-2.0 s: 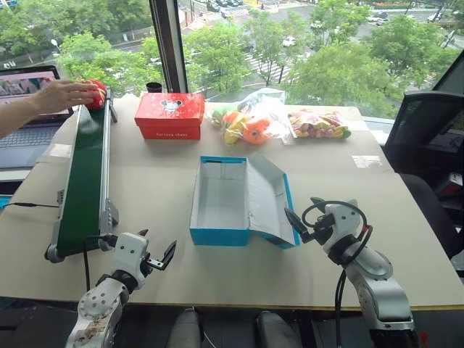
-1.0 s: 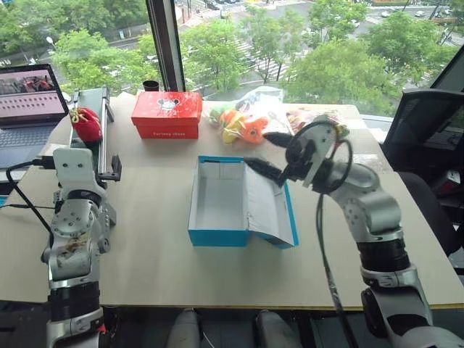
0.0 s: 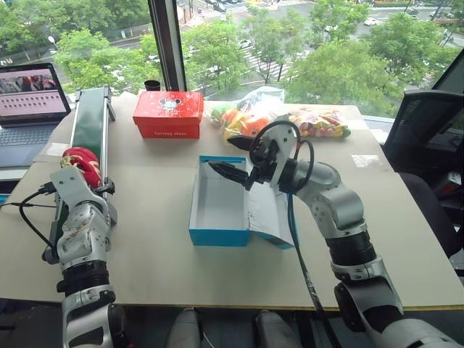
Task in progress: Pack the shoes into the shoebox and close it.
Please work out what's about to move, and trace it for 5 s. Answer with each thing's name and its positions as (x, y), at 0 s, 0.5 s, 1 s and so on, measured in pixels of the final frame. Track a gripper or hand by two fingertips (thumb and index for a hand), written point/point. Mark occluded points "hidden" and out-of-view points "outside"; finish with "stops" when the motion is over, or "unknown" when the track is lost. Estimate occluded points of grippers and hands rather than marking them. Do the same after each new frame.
red shoe with yellow laces: (81, 169) (120, 122) (238, 65) (244, 69) (240, 72) (241, 97) (227, 169) (238, 189) (238, 191) (241, 193) (230, 196)
red shoe with yellow laces: hidden hidden hidden hidden hidden hidden hidden hidden (69, 78) (81, 97) (80, 115)
blue shoebox with hinged lid: (242, 201) (242, 201) (242, 201) (242, 201) (242, 201) (242, 201) (242, 201) (246, 198) (252, 196) (252, 194) (244, 201)
left gripper: (75, 173)/(102, 176) (109, 135)/(136, 136) (221, 83)/(252, 87) (231, 87)/(262, 93) (227, 92)/(257, 99) (162, 113)/(197, 118) (138, 134)/(173, 142) (162, 170)/(186, 194) (161, 197)/(177, 231) (160, 200)/(175, 235) (98, 181)/(125, 196)
right gripper: (208, 162)/(227, 140) (218, 129)/(239, 118) (281, 31)/(281, 63) (270, 32)/(271, 64) (252, 70)/(258, 78) (250, 93)/(255, 97) (231, 157)/(236, 159) (242, 178)/(246, 174) (241, 181)/(245, 178) (233, 187)/(238, 183) (215, 135)/(240, 128)
human hand: outside outside outside outside outside outside outside outside (55, 73)/(75, 66) (2, 72)/(10, 66) outside

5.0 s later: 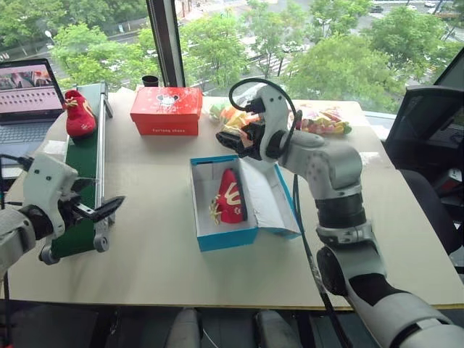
red shoe with yellow laces: (80, 115) (77, 136) (77, 159) (81, 173) (96, 140) (212, 102) (222, 96) (224, 94) (220, 93) (215, 153) (217, 194)
left gripper: (98, 181)/(125, 196) (23, 190)/(58, 189) (49, 175)/(85, 176) (64, 176)/(88, 177) (75, 142)/(95, 143) (196, 107)/(210, 111) (207, 104)/(220, 107) (208, 100)/(222, 103) (182, 109)/(210, 119) (155, 153)/(181, 178) (166, 168)/(189, 195)
right gripper: (215, 135)/(240, 128) (202, 168)/(213, 143) (199, 175)/(210, 147) (203, 172)/(215, 145) (202, 167)/(217, 141) (231, 78)/(233, 87) (228, 80)/(231, 90) (224, 94)/(228, 99) (221, 95)/(225, 99) (217, 150)/(221, 149) (220, 190)/(224, 188)

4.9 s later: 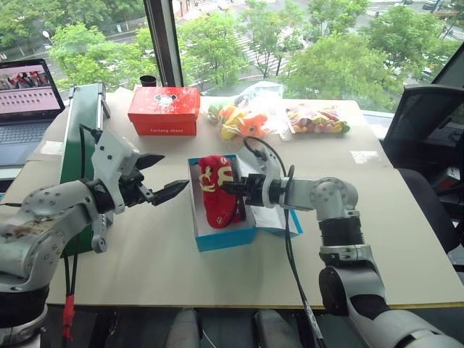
red shoe with yellow laces: (218, 191) (213, 205) (207, 209) (213, 206) (218, 202) (215, 202) (212, 203) hidden hidden hidden hidden
blue shoebox with hinged lid: (244, 201) (241, 204) (235, 204) (241, 201) (248, 197) (250, 193) (230, 186) (222, 197) (223, 200) (228, 201) (230, 201)
left gripper: (165, 156)/(190, 181) (170, 218)/(183, 252) (168, 214)/(183, 249) (177, 188)/(186, 222) (186, 162)/(190, 194) (185, 168)/(183, 201) (152, 167)/(155, 200) (158, 192)/(168, 223) (163, 201)/(180, 229) (179, 189)/(202, 210) (183, 194)/(209, 209)
right gripper: (220, 187)/(225, 185) (216, 203)/(220, 199) (209, 212)/(213, 207) (245, 224)/(249, 220) (282, 235)/(285, 233) (281, 208)/(284, 206) (268, 165)/(270, 163) (203, 188)/(205, 186) (193, 202)/(195, 200) (258, 178)/(274, 170) (310, 165)/(336, 157)

